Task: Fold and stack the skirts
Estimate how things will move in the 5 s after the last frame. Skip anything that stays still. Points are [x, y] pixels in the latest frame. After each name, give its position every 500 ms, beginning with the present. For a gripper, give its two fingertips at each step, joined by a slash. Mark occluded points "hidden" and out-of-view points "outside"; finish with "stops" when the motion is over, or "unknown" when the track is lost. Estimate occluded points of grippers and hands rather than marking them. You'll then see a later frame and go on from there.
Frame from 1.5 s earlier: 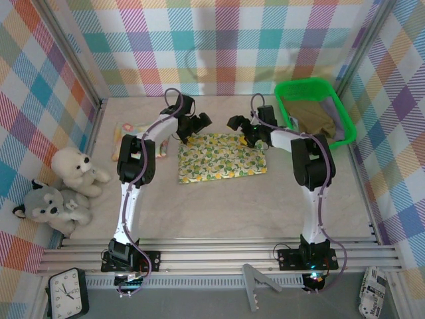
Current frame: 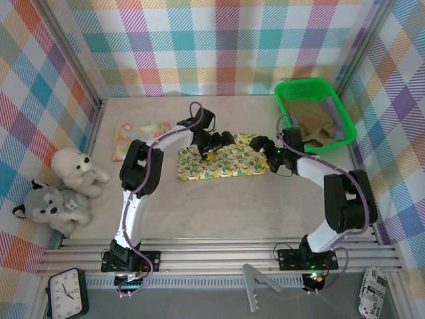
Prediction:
lemon print skirt: [221, 156] [221, 156] [221, 156] [221, 156] [221, 156] [221, 156] [221, 156] [220, 155] [218, 154] [205, 153] [201, 155]
robot's left gripper: [216, 156]/[232, 146] [226, 157]/[229, 157] [223, 176]/[225, 176] [224, 176]/[225, 176] [224, 176]/[225, 176] [222, 175]/[229, 174] [179, 159]/[186, 156] [181, 164]/[183, 163] stops
robot's right gripper: [250, 146]/[262, 160] [259, 156]/[270, 173] [257, 158]/[267, 173] [256, 163]/[263, 175] [256, 159]/[263, 170] [261, 166]/[261, 166] [263, 168]/[263, 168] [257, 161]/[260, 164] [257, 159]/[258, 159] [206, 142]/[207, 142] [191, 163]/[191, 162]

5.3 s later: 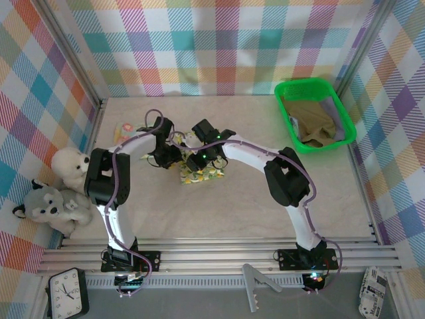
lemon print skirt: [201, 157] [201, 158] [201, 159] [206, 167] [211, 175] [211, 177] [211, 177] [210, 175] [209, 175] [205, 176] [203, 175]
robot's left gripper: [174, 165]/[179, 162] [175, 157]/[180, 154] [190, 174]/[194, 172] [185, 162]/[193, 159] [195, 164]/[203, 159] [188, 179]/[197, 174] [187, 180]/[196, 174] [187, 179]/[195, 174] [186, 178]/[195, 172] [190, 164]/[200, 154] [187, 164]/[197, 153]
robot's right gripper: [189, 167]/[192, 164] [203, 144]/[204, 143] [208, 143]/[208, 143] [223, 176]/[227, 178] [227, 153]/[236, 155] [223, 159]/[225, 159] [222, 157]/[230, 158] [218, 158]/[220, 158] [221, 152]/[228, 152] [209, 156]/[226, 155] [203, 160]/[219, 162]

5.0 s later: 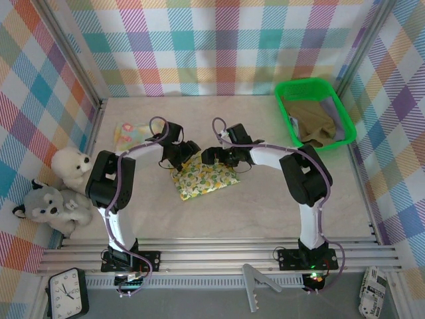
lemon print skirt: [203, 175] [203, 175] [203, 175] [203, 175] [203, 174] [195, 163] [177, 143] [154, 130] [143, 135] [137, 140] [137, 140]
robot's left gripper: [187, 164]/[197, 153] [171, 158]/[187, 146] [173, 184]/[185, 175] [175, 187]/[183, 181] [182, 181]/[183, 179] [175, 160]/[175, 160] [159, 126]/[159, 126] [142, 116]/[142, 116] [119, 122]/[119, 122] [97, 137]/[115, 132] [128, 137]/[146, 123]
robot's right gripper: [203, 160]/[219, 162] [203, 159]/[220, 160] [204, 165]/[222, 169] [204, 165]/[222, 169] [203, 164]/[222, 169] [208, 150]/[227, 156] [214, 148]/[233, 153] [214, 147]/[234, 153] [215, 149]/[235, 155] [219, 147]/[240, 152] [278, 121]/[301, 126]

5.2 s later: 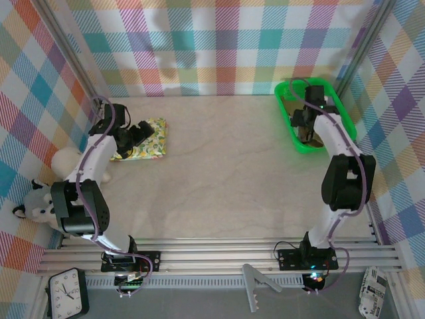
olive brown skirt: [310, 121] [310, 121] [308, 108] [262, 86] [221, 128] [216, 141] [218, 143] [220, 145] [222, 146] stops
robot's left gripper: [132, 149]/[149, 133] [131, 150]/[149, 135] [134, 150]/[151, 135] [140, 149]/[156, 134] [141, 149]/[158, 134] [163, 154]/[182, 142] [179, 161]/[193, 153] [185, 160]/[196, 154] [186, 161]/[197, 155] stops
robot's right gripper: [300, 122]/[324, 126] [317, 136]/[323, 137] [320, 101]/[320, 101] [263, 38]/[264, 38] [239, 98]/[244, 97] [245, 141]/[262, 142] [236, 152]/[252, 161] [250, 163]/[261, 169] [255, 165]/[265, 172] [257, 171]/[264, 175] [261, 173]/[261, 173]

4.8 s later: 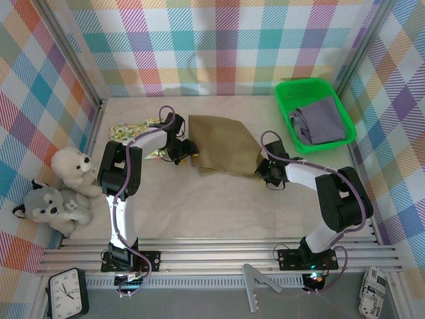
olive brown skirt: [224, 147] [224, 147] [222, 145] [215, 130] [216, 140] [226, 156] [228, 162] [227, 162] [226, 154] [224, 150] [222, 150]
robot's left gripper: [187, 161]/[197, 156] [193, 165]/[198, 162] [191, 153]/[191, 153] [177, 77]/[177, 77] [172, 94]/[172, 94] [192, 101]/[204, 96] [195, 133]/[213, 124] [198, 145]/[215, 135] [223, 130]/[238, 122] [229, 126]/[243, 120] [218, 113]/[232, 107]
robot's right gripper: [261, 174]/[262, 175] [261, 173]/[261, 173] [263, 156]/[263, 156] [272, 94]/[272, 94] [277, 108]/[278, 108] [265, 109]/[276, 114] [253, 124]/[270, 133] [250, 154]/[266, 166] [224, 166]/[238, 182] [197, 158]/[209, 175] [211, 155]/[225, 171]

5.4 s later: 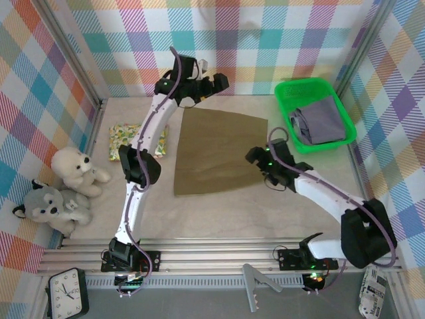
robot's left gripper: [210, 94]/[227, 86] [177, 146]/[198, 135] [159, 189]/[177, 175] [158, 192]/[177, 177] [160, 194]/[179, 179] [164, 192]/[182, 178] [170, 192]/[182, 182] [171, 198]/[180, 190] [176, 196]/[179, 193] [180, 191]/[180, 190] [169, 184]/[169, 184]
robot's right gripper: [249, 157]/[265, 172] [273, 169]/[291, 182] [270, 169]/[281, 178] [272, 173]/[278, 178] [269, 174]/[275, 180] [269, 178]/[270, 178] [270, 177]/[270, 177] [270, 177]/[270, 177] [270, 176]/[270, 176] [270, 175]/[271, 175] [271, 179]/[271, 179]

